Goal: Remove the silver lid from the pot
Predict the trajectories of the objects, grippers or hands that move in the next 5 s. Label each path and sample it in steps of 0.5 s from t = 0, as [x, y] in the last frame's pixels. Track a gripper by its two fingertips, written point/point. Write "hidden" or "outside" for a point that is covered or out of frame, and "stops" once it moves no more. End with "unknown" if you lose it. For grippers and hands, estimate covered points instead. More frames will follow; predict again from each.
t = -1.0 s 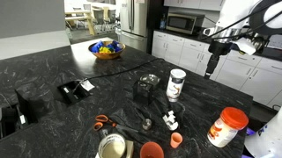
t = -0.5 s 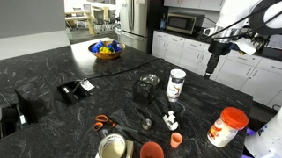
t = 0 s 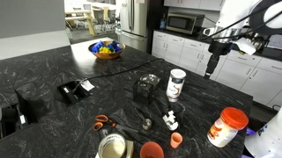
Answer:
gripper: [208, 71]/[206, 78] [208, 71]/[206, 78] [204, 69]/[201, 76] [186, 61]/[182, 68] [171, 61]/[166, 67] [164, 64]/[158, 70] [160, 69]/[153, 76] [157, 71]/[151, 78] [157, 73]/[151, 80] [156, 74]/[150, 81] [153, 75]/[149, 79]

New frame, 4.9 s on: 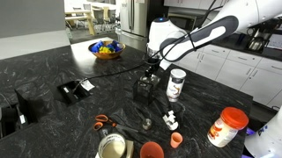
round silver pot lid: [150, 79] [151, 79] [151, 78] [147, 77] [138, 77] [130, 77] [124, 84] [121, 98] [124, 98] [125, 103] [125, 105]
gripper: [154, 75]/[149, 80] [151, 77]/[150, 78] [151, 78]/[151, 78] [151, 70]/[151, 70] [146, 64]/[146, 64] [131, 65]/[131, 66] [122, 84]/[122, 85] [119, 97]/[120, 97] [123, 97]/[123, 97] [125, 102]/[125, 102] [124, 103]/[124, 104]

